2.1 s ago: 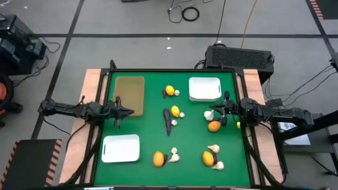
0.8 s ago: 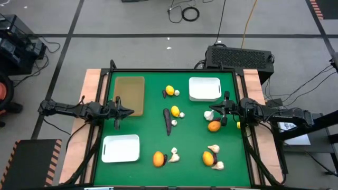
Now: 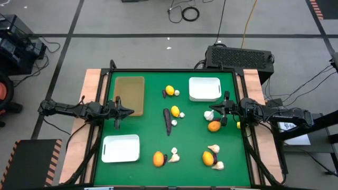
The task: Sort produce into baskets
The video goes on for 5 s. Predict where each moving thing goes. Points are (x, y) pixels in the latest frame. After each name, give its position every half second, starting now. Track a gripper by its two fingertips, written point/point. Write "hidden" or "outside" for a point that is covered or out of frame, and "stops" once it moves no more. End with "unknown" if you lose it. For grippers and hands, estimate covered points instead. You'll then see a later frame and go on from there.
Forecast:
robot's left gripper: (134, 112)/(134, 113) (134, 112)/(134, 113) (134, 112)/(134, 113) (134, 112)/(134, 113) (134, 111)/(134, 111) (134, 108)/(134, 108) (132, 105)/(133, 105) (137, 100)/(139, 106) (139, 98)/(141, 107) stops
robot's right gripper: (209, 107)/(209, 107) (209, 107)/(209, 107) (209, 107)/(209, 107) (209, 107)/(209, 107) (209, 106)/(209, 106) (208, 110)/(208, 110) (208, 117)/(207, 114) (209, 123)/(208, 117) (211, 127)/(209, 117) (216, 132)/(213, 121) (216, 133)/(214, 122)

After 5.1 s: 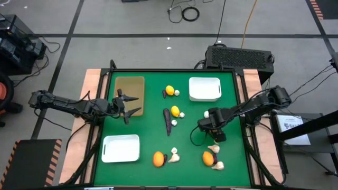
orange mango: hidden hidden hidden (186, 99) hidden hidden hidden hidden (195, 84) hidden hidden
robot's right gripper: (216, 133)/(214, 123) (214, 132)/(213, 124) (195, 128)/(194, 119) (186, 102)/(190, 94) (197, 91)/(202, 85) (198, 89)/(203, 84) (197, 90)/(204, 83) (189, 96)/(196, 90) (174, 100)/(180, 94) (162, 92)/(169, 86) (165, 90)/(173, 84)

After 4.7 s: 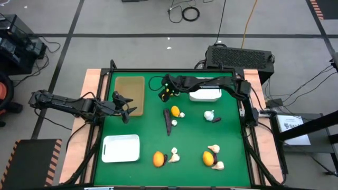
yellow lemon: (170, 90) (170, 90) hidden hidden hidden (184, 82) hidden hidden hidden hidden (208, 95)
robot's right gripper: (163, 92)/(170, 86) (165, 90)/(173, 84) (166, 91)/(173, 86) (166, 91)/(171, 87) (170, 87)/(174, 81) (180, 85)/(183, 79) (195, 82)/(200, 76) (199, 84)/(205, 80) (197, 84)/(204, 79) (195, 86)/(202, 80) (185, 97)/(189, 90)

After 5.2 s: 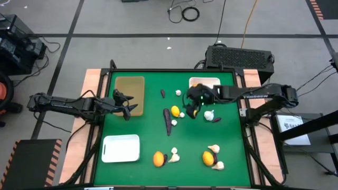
robot's left gripper: (134, 98)/(138, 105) (135, 98)/(139, 105) (136, 99)/(140, 105) (136, 99)/(140, 106) (136, 99)/(140, 106) (137, 100)/(141, 107) (138, 100)/(142, 107) stops
robot's right gripper: (182, 107)/(186, 99) (172, 144)/(168, 133) (159, 160)/(153, 151) (159, 162)/(151, 156) (162, 164)/(153, 160) (163, 162)/(154, 159) (163, 162)/(155, 157) (162, 162)/(155, 157) (164, 153)/(157, 148) (174, 117)/(171, 110) (188, 80)/(190, 73)

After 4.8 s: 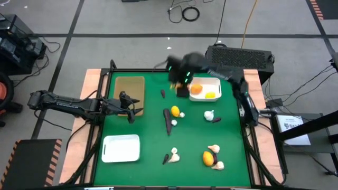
orange mango: hidden (203, 77) (209, 83) (209, 86) stops
robot's left gripper: (140, 101)/(143, 108) (141, 102)/(144, 110) (144, 103)/(147, 110) (145, 103)/(148, 111) (145, 103)/(148, 111) (145, 104)/(148, 112) (146, 104)/(149, 111) (149, 121)/(149, 129) (148, 141)/(148, 151) (151, 141)/(151, 151) (151, 141)/(151, 151)
robot's right gripper: (181, 91)/(181, 84) (198, 78)/(201, 72) (204, 88)/(207, 82) (204, 88)/(209, 81) (203, 92)/(208, 85) (191, 103)/(199, 97) (193, 134)/(201, 126) (201, 152)/(210, 144) (203, 159)/(211, 151) (202, 163)/(211, 155) (206, 165)/(213, 158)

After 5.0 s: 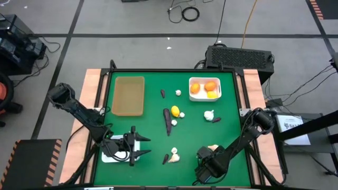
robot's left gripper: (151, 141)/(151, 151) (151, 139)/(152, 149) (154, 129)/(156, 138) (154, 127)/(155, 136) (155, 121)/(157, 130) (155, 116)/(157, 125) (154, 116)/(156, 125) (143, 109)/(146, 118) stops
robot's right gripper: (206, 165)/(213, 158) (201, 158)/(206, 151) (192, 112)/(198, 106) (202, 93)/(208, 87) (200, 93)/(208, 86) (195, 93)/(203, 86) (175, 105)/(183, 98) (171, 111)/(179, 104) (170, 112)/(178, 105) (172, 113)/(177, 108) (173, 111)/(177, 108)

